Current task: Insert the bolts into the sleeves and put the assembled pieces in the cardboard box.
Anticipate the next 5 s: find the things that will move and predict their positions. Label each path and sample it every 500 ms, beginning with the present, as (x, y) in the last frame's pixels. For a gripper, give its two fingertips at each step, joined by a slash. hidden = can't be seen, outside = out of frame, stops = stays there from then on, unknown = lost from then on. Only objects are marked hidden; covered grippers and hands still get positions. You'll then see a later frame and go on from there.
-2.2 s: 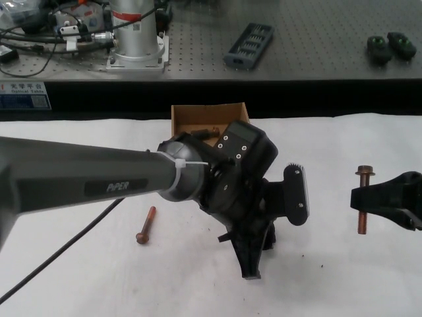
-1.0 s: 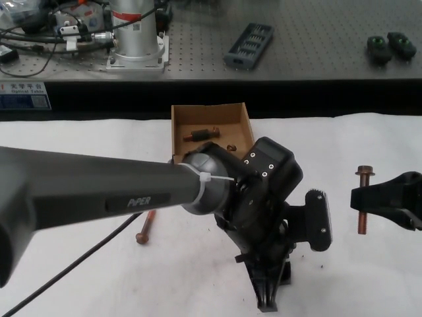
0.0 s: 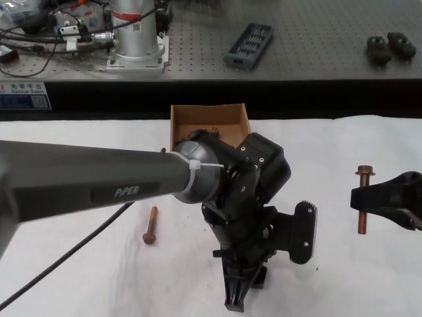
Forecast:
copper flange bolt: (363, 199) (363, 199) (363, 198) (363, 197) (363, 197) (363, 197) (363, 195) (358, 170) (309, 160) (287, 160) (274, 166)
robot's left gripper: (256, 272)/(252, 292) (246, 270)/(243, 288) (246, 276)/(244, 291) (248, 280)/(246, 295) (250, 284)/(247, 305) (258, 293)/(256, 312) (255, 296)/(255, 307) (273, 257)/(278, 267) (251, 238)/(259, 245) (250, 234)/(258, 239) (254, 237)/(262, 243)
robot's right gripper: (363, 197)/(366, 198) (363, 197)/(366, 198) (363, 197)/(366, 198) (363, 195)/(366, 196) (363, 195)/(366, 196) (363, 195)/(366, 196) (364, 195)/(366, 196) (357, 165)/(359, 165) (301, 162)/(303, 162) (282, 152)/(283, 151) (275, 162)/(276, 161)

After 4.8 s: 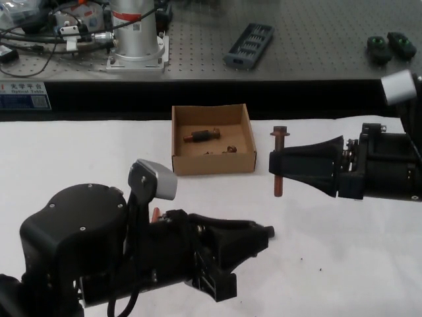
copper flange bolt: (279, 160) (268, 176) (263, 189) (260, 176) (245, 183) (227, 137) (210, 113) (217, 125) (210, 120) (199, 127) (199, 133)
black cylindrical sleeve: hidden (263, 233) (263, 228) (258, 198) (245, 178) (227, 129) (207, 98) hidden hidden hidden (200, 133)
copper bolt with black sleeve: (202, 135) (202, 135) (202, 135) (202, 135) (202, 135) (202, 135) (202, 135) hidden hidden (216, 141) (226, 145)
robot's left gripper: (252, 242)/(260, 247) (258, 242)/(266, 249) (257, 236)/(265, 243) (255, 206)/(263, 210) (245, 190)/(254, 193) (228, 131)/(237, 135) (214, 106)/(221, 109) (219, 130)/(226, 133) (212, 120)/(219, 123) (194, 128)/(212, 135) (157, 152)/(176, 157)
robot's right gripper: (277, 160)/(278, 159) (260, 189)/(261, 188) (260, 188)/(261, 187) (260, 172)/(261, 171) (283, 147)/(289, 149) (306, 187)/(308, 189) (337, 248)/(336, 248) (333, 262)/(333, 262) (309, 291)/(309, 291) (310, 296)/(310, 296) (310, 285)/(311, 285)

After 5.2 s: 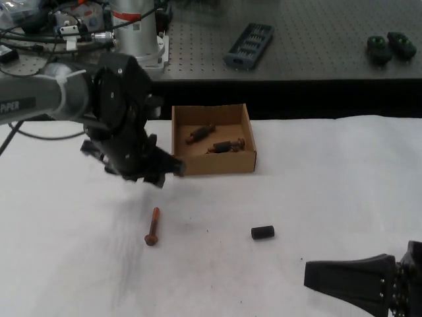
copper flange bolt: (200, 134) (206, 138) (212, 143) (212, 143) (212, 143) (212, 143) (212, 143) (212, 143) (212, 143) hidden hidden
copper flange bolt: (153, 227) (153, 227) (153, 227) (153, 227) (153, 227) (151, 228) (150, 229) (168, 244) (206, 273) (270, 302) hidden
black cylindrical sleeve: (200, 133) (205, 138) (210, 142) (210, 142) (210, 142) (210, 142) (210, 142) (210, 142) (210, 142) hidden hidden
robot's left gripper: (143, 179)/(163, 183) (140, 208)/(161, 211) (141, 212)/(163, 214) (150, 224)/(172, 225) (141, 230)/(163, 232) (134, 235)/(156, 238) (142, 249)/(155, 250) (134, 278)/(142, 286) (184, 272)/(187, 282) (263, 309)/outside (291, 298)/outside
robot's right gripper: (312, 269)/(312, 269) (313, 264)/(313, 264) (313, 264)/(313, 264) (312, 266)/(313, 267) (312, 269)/(312, 269) (318, 240)/(317, 240) (318, 240)/(317, 240) (318, 240)/(317, 240) (330, 231)/(330, 231) (354, 209)/(354, 209) (351, 221)/(351, 220)

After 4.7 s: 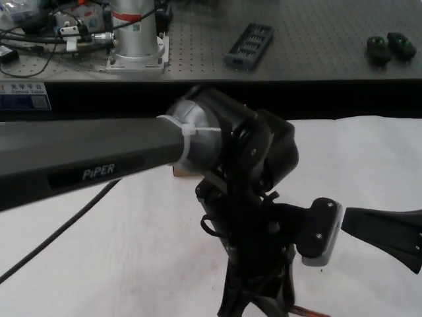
copper flange bolt: (300, 311) hidden hidden hidden hidden hidden hidden hidden hidden hidden (384, 221)
robot's left gripper: (284, 310)/outside (286, 290)/outside (240, 219)/(257, 238) (218, 175)/(237, 188) (171, 139)/(191, 146) (169, 137)/(189, 144) (168, 138)/(188, 145) (167, 142)/(188, 148) (169, 141)/(190, 146) (218, 177)/(235, 191) (248, 233)/(258, 257)
robot's right gripper: (351, 218)/(351, 218) (351, 221)/(351, 221) (373, 247)/(374, 246) outside outside outside outside outside outside (358, 242)/(362, 240) (379, 231)/(383, 230)

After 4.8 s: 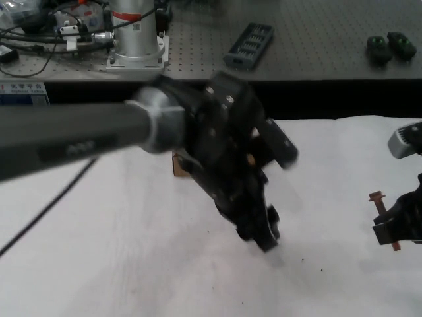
copper flange bolt: (386, 221) (382, 221) (379, 221) (378, 217) (378, 218) (378, 219) (375, 217) (352, 171) (324, 140) (298, 160) (279, 180)
black cylindrical sleeve: hidden hidden (263, 232) hidden hidden hidden hidden hidden (270, 214) (264, 222) (260, 237)
robot's left gripper: (256, 226)/(269, 248) (250, 227)/(257, 251) (249, 236)/(254, 260) (265, 234)/(270, 255) (263, 243)/(268, 264) (260, 248)/(264, 264) (262, 253)/(267, 262) (275, 223)/(282, 229) (264, 225)/(271, 230) (265, 229)/(272, 233) (255, 248)/(262, 253)
robot's right gripper: (387, 226)/(391, 225) (378, 228)/(382, 227) (380, 225)/(383, 224) (378, 221)/(381, 220) (378, 222)/(382, 221) (378, 222)/(382, 221) (376, 222)/(379, 221) (343, 162)/(346, 162) (331, 142)/(332, 143) (284, 175)/(285, 175) (281, 178)/(282, 179)

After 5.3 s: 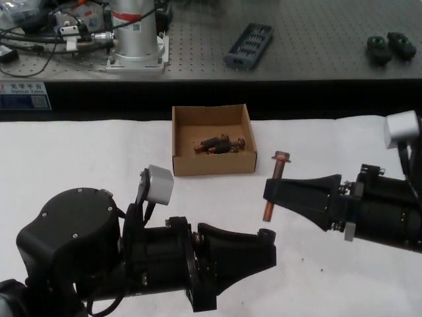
copper flange bolt: (274, 186) (268, 192) (268, 190) (265, 201) (261, 232) (254, 234) (238, 176) (218, 119) hidden hidden (188, 145)
black cylindrical sleeve: (265, 242) (263, 241) (262, 237) (262, 232) (260, 257) (255, 236) (239, 170) (218, 117) hidden hidden (187, 150)
robot's left gripper: (262, 257)/(267, 263) (260, 257)/(266, 262) (258, 254)/(264, 258) (260, 244)/(265, 248) (259, 275)/(264, 277) (257, 260)/(262, 264) (226, 153)/(233, 156) (219, 127)/(226, 130) (206, 132)/(213, 134) (196, 132)/(214, 137) (171, 89)/(180, 91)
robot's right gripper: (272, 188)/(273, 188) (264, 194)/(266, 194) (265, 193)/(266, 193) (261, 208)/(262, 208) (261, 233)/(262, 232) (262, 231)/(274, 225) (311, 213)/(321, 213) outside/(324, 314) outside outside (361, 161)/(363, 160)

